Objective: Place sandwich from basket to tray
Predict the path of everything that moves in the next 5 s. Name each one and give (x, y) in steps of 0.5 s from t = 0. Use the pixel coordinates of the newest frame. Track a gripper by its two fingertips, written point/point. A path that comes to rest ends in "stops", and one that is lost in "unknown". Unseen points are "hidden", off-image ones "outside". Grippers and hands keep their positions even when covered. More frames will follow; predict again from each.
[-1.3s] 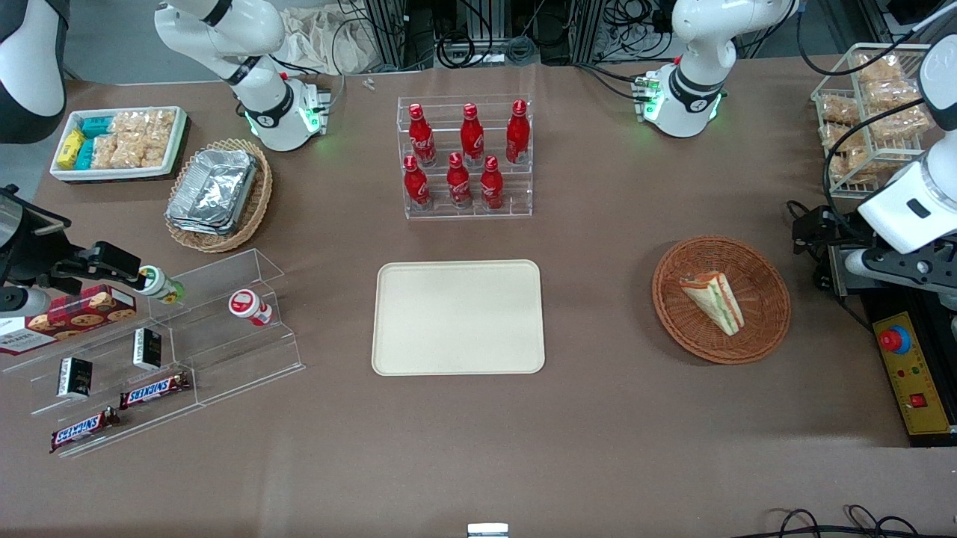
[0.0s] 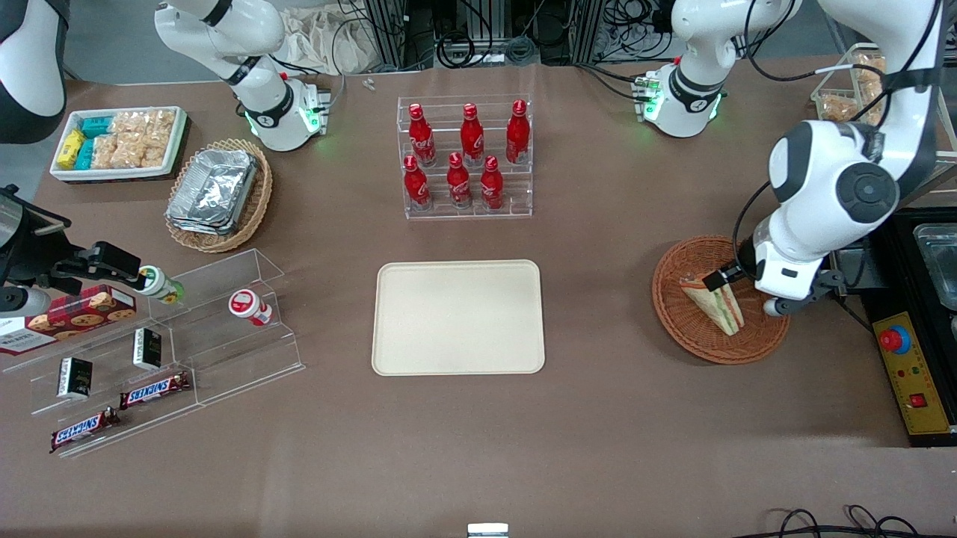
triangular sandwich: (715, 302) (715, 302) (715, 302) (715, 302) (718, 301) (714, 299) (652, 297) (590, 296) (551, 303) (525, 312) hidden
gripper: (711, 286)/(748, 266) (709, 287)/(742, 265) (701, 291)/(732, 271) (699, 295)/(723, 279) (709, 296)/(716, 290) (730, 279)/(737, 275) (733, 226)/(742, 223) (593, 249)/(601, 248) (522, 291)/(529, 290) (516, 298)/(530, 298) (511, 309)/(552, 305)

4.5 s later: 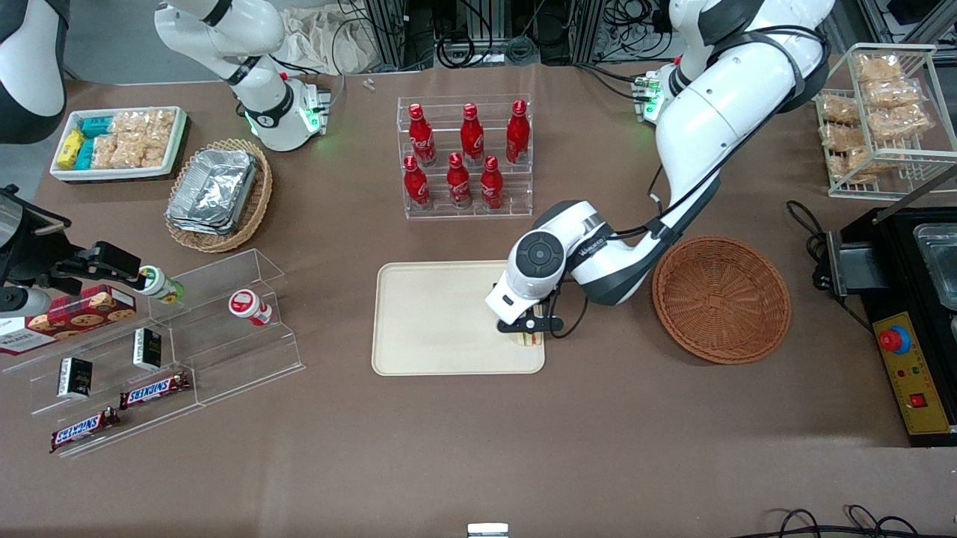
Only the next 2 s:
gripper: (517, 298)/(529, 298) (509, 308)/(549, 305) (560, 297)/(610, 287) (673, 280)/(728, 272) (754, 255)/(813, 258)

